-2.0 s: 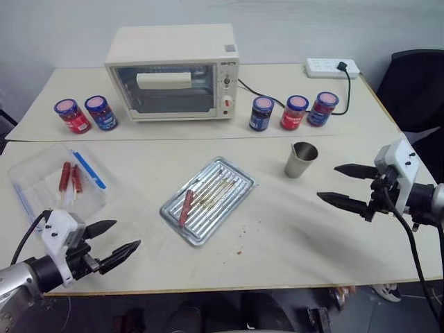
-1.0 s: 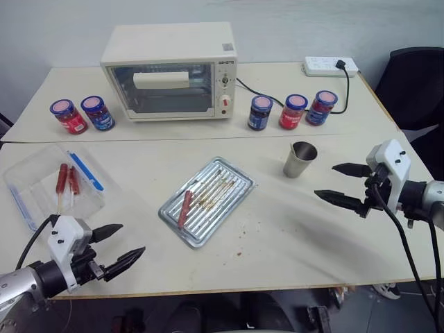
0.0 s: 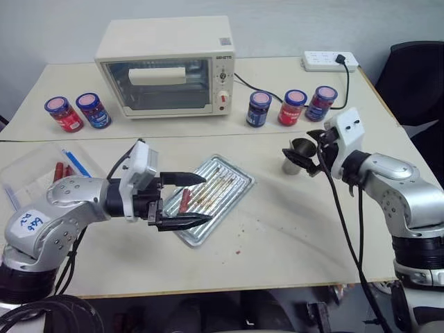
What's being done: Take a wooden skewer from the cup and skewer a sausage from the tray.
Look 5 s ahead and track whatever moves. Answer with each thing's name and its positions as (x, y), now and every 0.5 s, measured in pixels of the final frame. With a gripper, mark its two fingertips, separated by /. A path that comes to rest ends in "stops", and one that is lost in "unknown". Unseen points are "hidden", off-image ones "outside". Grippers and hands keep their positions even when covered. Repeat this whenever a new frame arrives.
wooden skewer: (291, 154) (291, 153) (291, 151) (294, 149) (298, 134) (274, 106) (254, 121) (250, 120) (236, 119) (236, 122) (227, 124)
left gripper: (206, 180)/(212, 218) (210, 174)/(217, 210) (210, 173)/(218, 208) (210, 172)/(218, 207) (205, 170)/(216, 201) (199, 147)/(218, 172) (227, 132)/(245, 151) (234, 129)/(251, 146) (231, 123)/(246, 136) (235, 121)/(243, 128) (226, 124)/(231, 128)
right gripper: (306, 133)/(282, 150) (297, 135)/(280, 146) (293, 137)/(283, 143) (293, 135)/(288, 138) (299, 116)/(295, 119) (280, 84)/(277, 88) (267, 97)/(263, 100) (263, 97)/(259, 100) (248, 97)/(245, 100) (249, 100)/(245, 103) (252, 102)/(248, 106)

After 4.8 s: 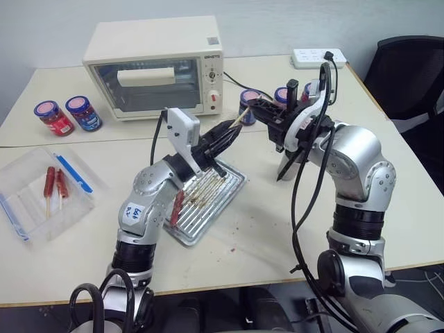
wooden skewer: (237, 121) (212, 127) (152, 155) (115, 180) (111, 184) (109, 181) (112, 180) (112, 179) (110, 178) (108, 177) (104, 177)
red sausage: (177, 207) (175, 208) (178, 208) (179, 207) (179, 207) (179, 207) (174, 209) (169, 204) (166, 200) stops
ridged metal tray: (199, 199) (197, 200) (200, 200) (201, 199) (201, 199) (201, 199) (196, 200) (192, 196) (188, 194) stops
left gripper: (237, 121)/(242, 126) (210, 128)/(214, 133) (151, 154)/(156, 158) (112, 181)/(116, 185) (106, 185)/(110, 189) (106, 181)/(111, 185) (109, 180)/(113, 185) (108, 180)/(112, 184) (106, 178)/(110, 183) (104, 178)/(109, 182) (100, 178)/(104, 182)
right gripper: (250, 99)/(247, 103) (255, 107)/(250, 111) (239, 138)/(231, 146) (204, 173)/(198, 186) (192, 181)/(185, 200) (182, 192)/(172, 211) (176, 194)/(164, 212) (172, 188)/(163, 205) (171, 183)/(163, 199) (169, 179)/(162, 194) (163, 185)/(163, 200)

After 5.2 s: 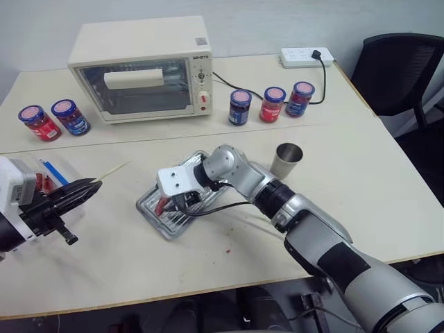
wooden skewer: (103, 176) (103, 177) (103, 176) (103, 174) (103, 174) (120, 175) (158, 184) (180, 186) (184, 184) (187, 182) (188, 182)
red sausage: (164, 200) (164, 201) (162, 198) (161, 199) (158, 198) (178, 193) (227, 178) (236, 183) (235, 185) (234, 182) (232, 180)
ridged metal tray: (185, 194) (186, 194) (186, 194) (186, 194) (185, 194) (186, 194) (188, 194) (194, 192) stops
steel cup: (286, 161) (287, 161) (287, 161) (287, 161) (286, 161) (287, 161) (288, 162) (294, 163) (297, 163) hidden hidden
left gripper: (98, 178)/(102, 182) (98, 179)/(102, 183) (98, 177)/(102, 181) (99, 176)/(103, 180) (99, 176)/(103, 180) (115, 176)/(119, 181) (152, 183)/(155, 188) (171, 185)/(173, 191) (174, 182)/(176, 189) (177, 181)/(179, 186) (178, 180)/(180, 186)
right gripper: (160, 191)/(169, 208) (162, 194)/(171, 207) (166, 192)/(171, 201) (168, 194)/(171, 199) (168, 195)/(169, 201) (188, 189)/(189, 196) (238, 173)/(237, 183) (247, 177)/(245, 188) (247, 179)/(245, 191) (246, 177)/(244, 189) (245, 176)/(243, 187)

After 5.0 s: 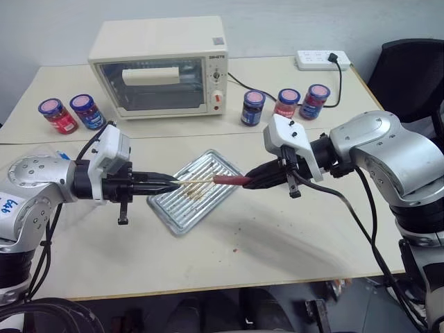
wooden skewer: (188, 182) (187, 181) (186, 179) (189, 179) (188, 179) (187, 176) (187, 174) (187, 174) (187, 175) (189, 176) (198, 176)
red sausage: (232, 180) (235, 179) (238, 178) (237, 178) (235, 178) (233, 178) (233, 176) (233, 176) (233, 175) (230, 177) (223, 177)
left gripper: (178, 180)/(180, 186) (177, 178)/(179, 184) (176, 177)/(178, 182) (179, 177)/(180, 182) (178, 177)/(180, 182) (177, 173)/(179, 180) (177, 172)/(180, 178) (177, 172)/(179, 179) (177, 173)/(179, 179) (180, 174)/(182, 180) (189, 173)/(191, 180)
right gripper: (245, 176)/(243, 187) (247, 175)/(245, 186) (250, 173)/(248, 185) (249, 174)/(246, 185) (248, 173)/(244, 185) (247, 173)/(243, 185) (246, 172)/(243, 184) (246, 172)/(243, 184) (245, 172)/(242, 183) (243, 172)/(239, 184) (237, 171)/(234, 183)

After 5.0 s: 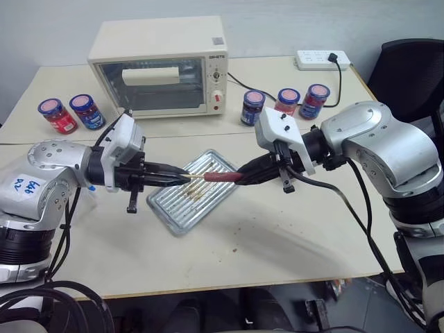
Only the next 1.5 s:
wooden skewer: (198, 176) (177, 176) (49, 164) (44, 185)
red sausage: (223, 177) (204, 169) (57, 139) (45, 168)
left gripper: (189, 173)/(191, 180) (167, 176)/(170, 181) (46, 169)/(51, 168) (42, 189)/(46, 188)
right gripper: (237, 171)/(234, 183) (240, 140)/(239, 164) (235, 126)/(226, 163) (234, 126)/(223, 162)

